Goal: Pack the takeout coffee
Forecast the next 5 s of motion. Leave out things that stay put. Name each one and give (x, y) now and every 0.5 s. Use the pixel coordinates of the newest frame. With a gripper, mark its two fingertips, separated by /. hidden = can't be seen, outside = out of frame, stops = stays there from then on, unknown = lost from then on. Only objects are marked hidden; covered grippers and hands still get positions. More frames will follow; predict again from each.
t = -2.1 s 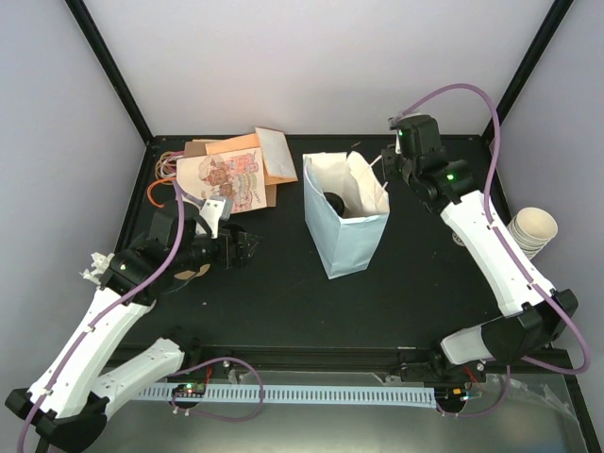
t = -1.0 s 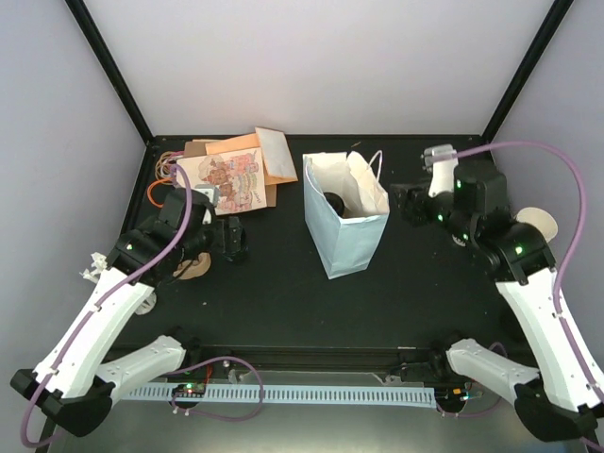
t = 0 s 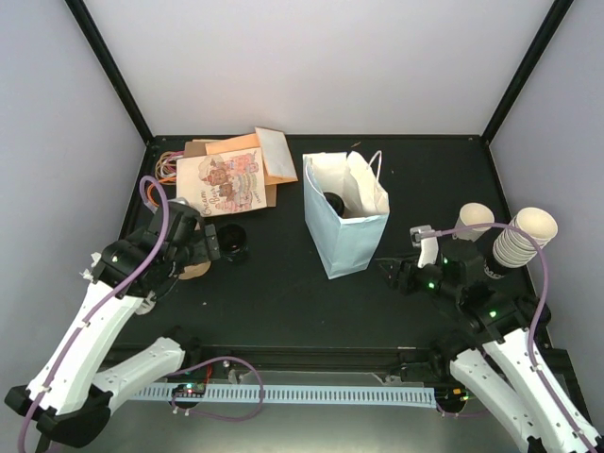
left gripper: (211, 237)/(208, 260) (182, 236)/(178, 261) (162, 237)/(160, 262) (148, 240)/(149, 264) (128, 244)/(133, 267) (115, 247)/(122, 270) (112, 248)/(120, 270) (113, 249)/(120, 270) (112, 252)/(117, 268) (109, 253)/(112, 261) (96, 232)/(99, 237)
right gripper: (374, 260)/(389, 284) (368, 264)/(384, 287) (365, 266)/(382, 289) stops

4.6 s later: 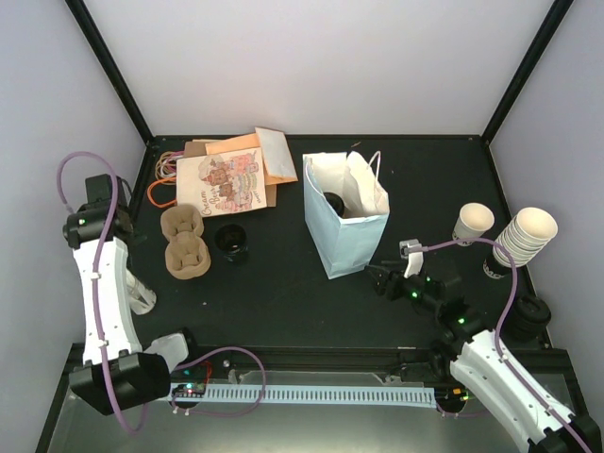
left gripper: (109, 253)/(110, 259) (92, 225)/(95, 230) (79, 197)/(83, 200) (120, 195)/(124, 198) (145, 209)/(151, 217) (124, 235)/(134, 253) (118, 248)/(127, 267) (115, 250)/(123, 269) (113, 251)/(121, 269) (112, 255)/(117, 267) (110, 257)/(113, 264)
right gripper: (364, 266)/(378, 292) (365, 265)/(378, 290) (365, 263)/(378, 287) (365, 259)/(378, 284) (363, 257)/(378, 283) (361, 258)/(376, 283) stops

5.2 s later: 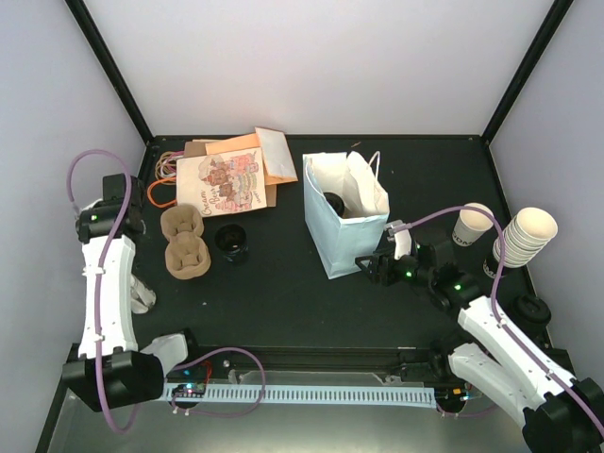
white paper-wrapped straw: (117, 284) (112, 260) (123, 208) (214, 170) (253, 163) (289, 147) (320, 160) (339, 187) hidden hidden hidden
left gripper: (109, 258)/(110, 261) (91, 238)/(93, 241) (76, 205)/(80, 208) (152, 164)/(157, 168) (191, 146)/(196, 150) (249, 127)/(251, 132) (299, 136)/(301, 141) (331, 161)/(332, 166) (304, 188)/(303, 197) (229, 218)/(228, 235) (166, 242)/(166, 263)
right gripper: (355, 259)/(373, 280) (355, 259)/(373, 280) (355, 258)/(373, 280) (358, 256)/(374, 278) (365, 250)/(379, 274) (376, 246)/(387, 272) (381, 243)/(392, 271) (381, 243)/(392, 271) (380, 243)/(390, 270) (377, 241)/(388, 268) (373, 240)/(384, 266)

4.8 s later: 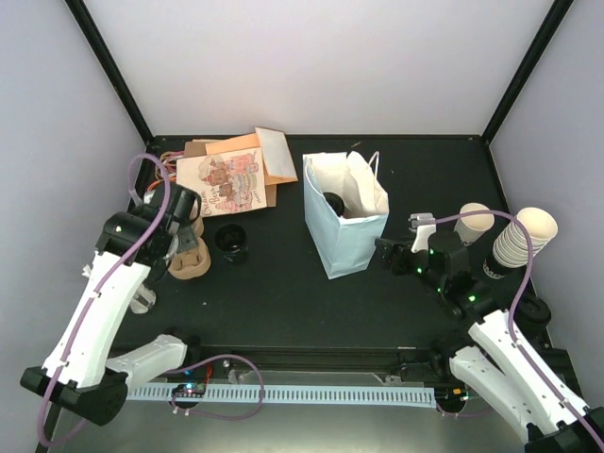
white paper-wrapped straw: (122, 282) (122, 282) (122, 282) (122, 282) (122, 282) (120, 281) (110, 269) (122, 231) (208, 182) (278, 152) (320, 152)
left gripper: (179, 239)/(177, 260) (140, 247)/(142, 268) (117, 251)/(124, 270) (112, 256)/(117, 269) (112, 259)/(115, 266) (107, 259)/(109, 263) (91, 248)/(92, 252) (90, 232)/(92, 236) (171, 185)/(173, 190) (237, 147)/(239, 151) (285, 140)/(287, 145)
right gripper: (376, 240)/(386, 266) (368, 242)/(380, 265) (365, 244)/(378, 266) (363, 246)/(378, 267) (363, 246)/(377, 267) (361, 246)/(375, 267) (361, 245)/(375, 266) (360, 244)/(375, 265) (375, 236)/(386, 262) (393, 232)/(396, 261) (407, 227)/(404, 259)

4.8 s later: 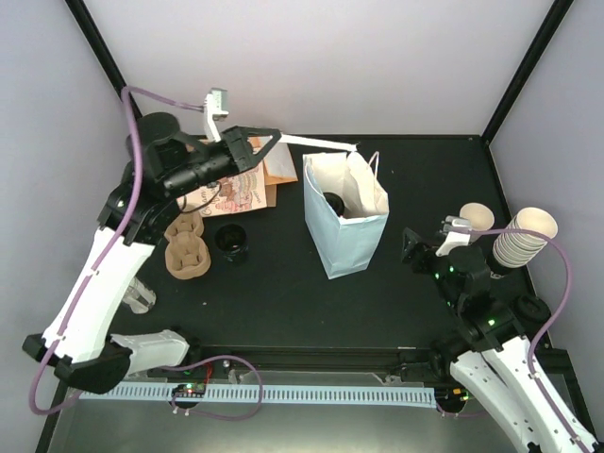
white paper-wrapped straw: (317, 143) (324, 172) (330, 196) hidden hidden hidden hidden hidden hidden hidden hidden
left gripper: (278, 132)/(280, 137) (300, 157)/(301, 162) (320, 178)/(320, 184) (320, 181)/(320, 195) (255, 184)/(251, 213) (230, 210)/(232, 241) (226, 215)/(230, 246) (227, 212)/(233, 245) (222, 208)/(232, 242) (226, 212)/(236, 245) (229, 215)/(239, 247)
right gripper: (406, 228)/(404, 260) (408, 225)/(404, 257) (411, 222)/(405, 255) (411, 217)/(404, 252) (411, 215)/(405, 251) (417, 217)/(411, 249) (417, 214)/(411, 242) (415, 208)/(409, 235) (414, 203)/(409, 231) stops

